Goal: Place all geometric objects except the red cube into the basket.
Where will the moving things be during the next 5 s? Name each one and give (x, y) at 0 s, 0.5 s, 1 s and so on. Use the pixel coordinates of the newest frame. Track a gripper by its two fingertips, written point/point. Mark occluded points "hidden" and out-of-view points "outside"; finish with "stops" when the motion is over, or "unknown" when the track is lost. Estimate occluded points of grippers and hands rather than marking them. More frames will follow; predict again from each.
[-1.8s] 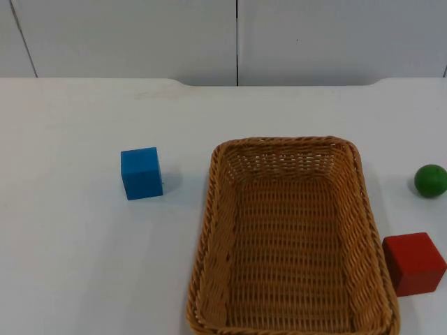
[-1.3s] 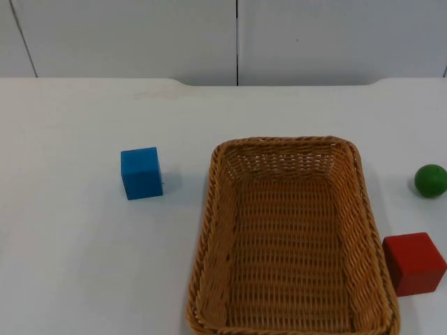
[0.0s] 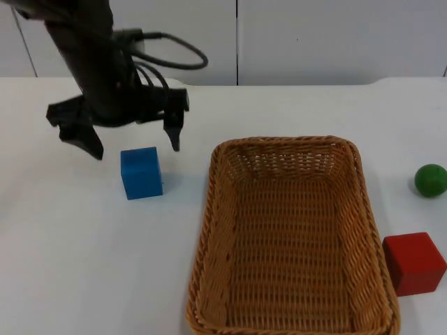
blue cube: (142, 174) (142, 174) (134, 112) (203, 139) (272, 194) (273, 240) (283, 259) (289, 262) stops
robot's left gripper: (110, 154)/(169, 148) (122, 176)/(169, 170) (124, 137)/(156, 134) (207, 97)/(239, 110) (273, 191)/(302, 217) (266, 229)/(294, 255) (262, 239)/(314, 288) (237, 145)/(302, 185) (53, 130)/(126, 142) outside/(14, 186) outside/(8, 192)

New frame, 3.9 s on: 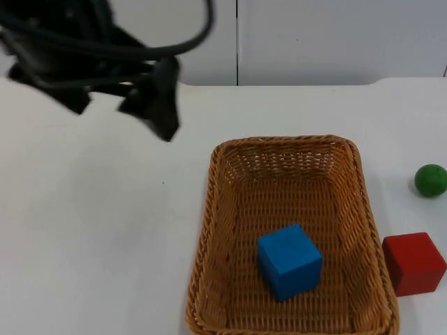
green ball: (431, 181) (431, 181) (431, 181) (431, 181) (431, 181) (431, 181) (446, 146) (443, 99) (345, 117) (300, 163) (294, 187)
robot's left gripper: (82, 117)/(152, 135) outside/(28, 176) outside/(7, 194) outside/(9, 183) stops
robot's right gripper: outside outside outside outside (409, 159)/outside (397, 187)/(437, 180) (433, 145)/outside outside (314, 113)/(341, 102) (267, 168)/(291, 156) (261, 188)/(293, 171)

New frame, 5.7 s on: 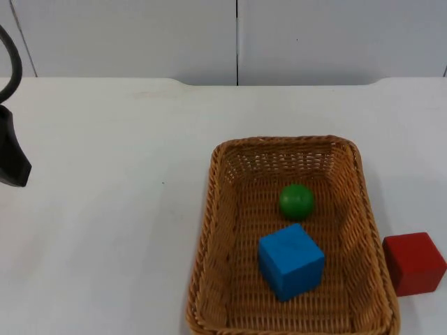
green ball: (296, 202) (312, 205) (325, 207) stops
robot's left gripper: outside/(9, 175) outside outside outside outside outside outside stops

